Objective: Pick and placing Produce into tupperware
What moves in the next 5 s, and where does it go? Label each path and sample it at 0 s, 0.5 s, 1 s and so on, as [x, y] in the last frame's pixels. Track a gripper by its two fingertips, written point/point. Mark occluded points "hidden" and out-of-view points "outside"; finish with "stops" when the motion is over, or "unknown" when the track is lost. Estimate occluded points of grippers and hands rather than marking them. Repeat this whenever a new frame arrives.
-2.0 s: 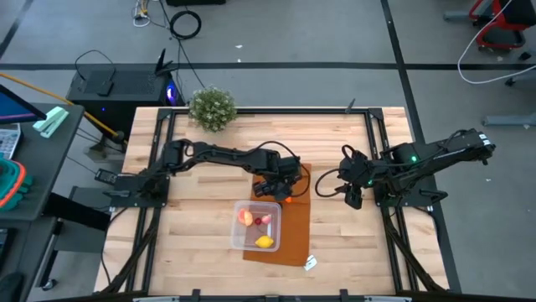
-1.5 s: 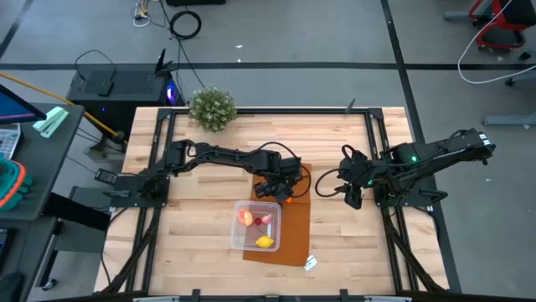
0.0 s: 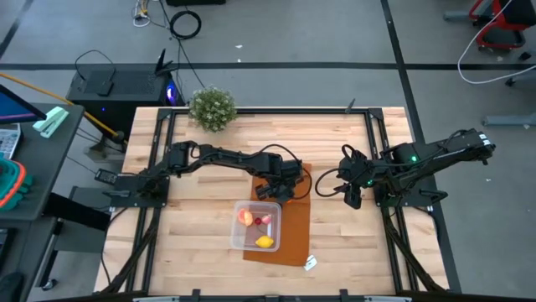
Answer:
orange toy carrot: [284, 195] hidden hidden hidden hidden [270, 228] [267, 229] [258, 230] stops
robot's left gripper: [290, 191]/[281, 195] [293, 183]/[285, 187] [292, 190]/[284, 196] [276, 202]/[269, 210] [269, 216]/[263, 225] [268, 218]/[264, 227] [267, 222]/[263, 232] [256, 222]/[253, 232] [256, 222]/[252, 232] [258, 220]/[254, 233] [271, 193]/[268, 204]

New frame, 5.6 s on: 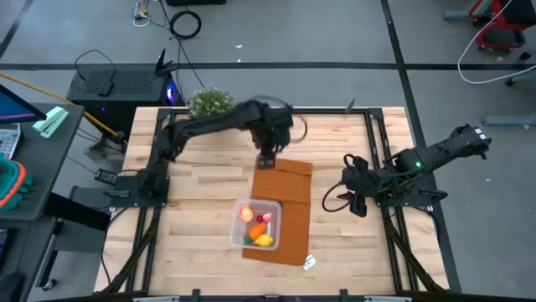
robot's left gripper: [270, 155]/[270, 163] [335, 122]/[335, 134] [260, 56]/[257, 74] [279, 64]/[277, 73] [257, 95]/[257, 102] [241, 122]/[241, 128] [245, 138]/[245, 144] stops
robot's right gripper: [338, 197]/[339, 186] [338, 198]/[339, 186] [338, 197]/[339, 186] [336, 197]/[337, 186] [335, 196]/[337, 185] [318, 180]/[321, 170] [297, 189]/[299, 180] [297, 202]/[299, 193] [293, 207]/[294, 199] [293, 192]/[296, 185] [293, 196]/[297, 189]

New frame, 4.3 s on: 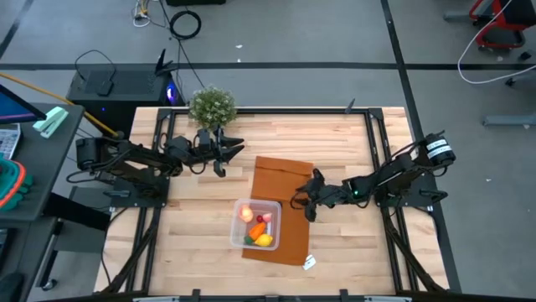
robot's right gripper: [292, 200]/[294, 192] [293, 193]/[297, 187] [290, 205]/[291, 196] [290, 208]/[292, 196] [286, 210]/[286, 197] [282, 213]/[281, 200] [277, 215]/[276, 202] [277, 214]/[276, 204] stops

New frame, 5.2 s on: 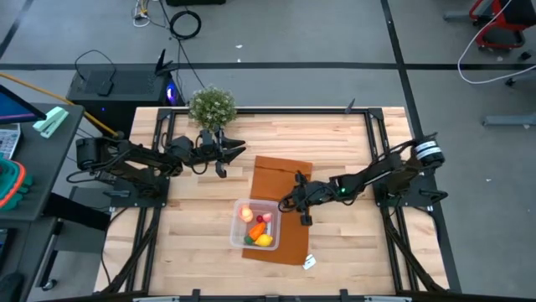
small dark berry: [282, 201] [284, 198] [278, 197] [255, 210] [244, 218] [239, 226] [241, 230] hidden hidden hidden hidden
robot's right gripper: [282, 206]/[282, 201] [283, 202]/[282, 196] [277, 199]/[276, 194] [256, 214]/[254, 208] [241, 224]/[238, 219] [241, 231]/[237, 225] [244, 235]/[240, 231] [249, 231]/[245, 227] [255, 228]/[251, 224] stops

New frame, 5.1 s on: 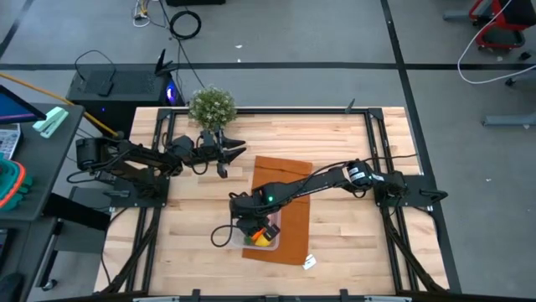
robot's right gripper: [252, 226]/[248, 222] [252, 226]/[248, 222] [250, 227]/[247, 222] [249, 226]/[247, 221] [251, 228]/[247, 222] [257, 228]/[254, 223] [290, 189]/[290, 189] [344, 168]/[344, 168] [340, 176]/[340, 176] [329, 182]/[329, 182] [335, 172]/[335, 172]

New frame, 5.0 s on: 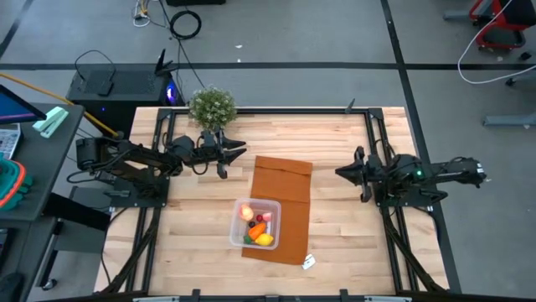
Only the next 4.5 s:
robot's left gripper: [246, 143]/[246, 149] [246, 144]/[247, 149] [246, 144]/[247, 149] [243, 137]/[244, 142] [219, 137]/[220, 140] [216, 148]/[216, 148] [216, 155]/[216, 155] [198, 149]/[198, 149] [182, 159]/[182, 159] [193, 167]/[193, 167]

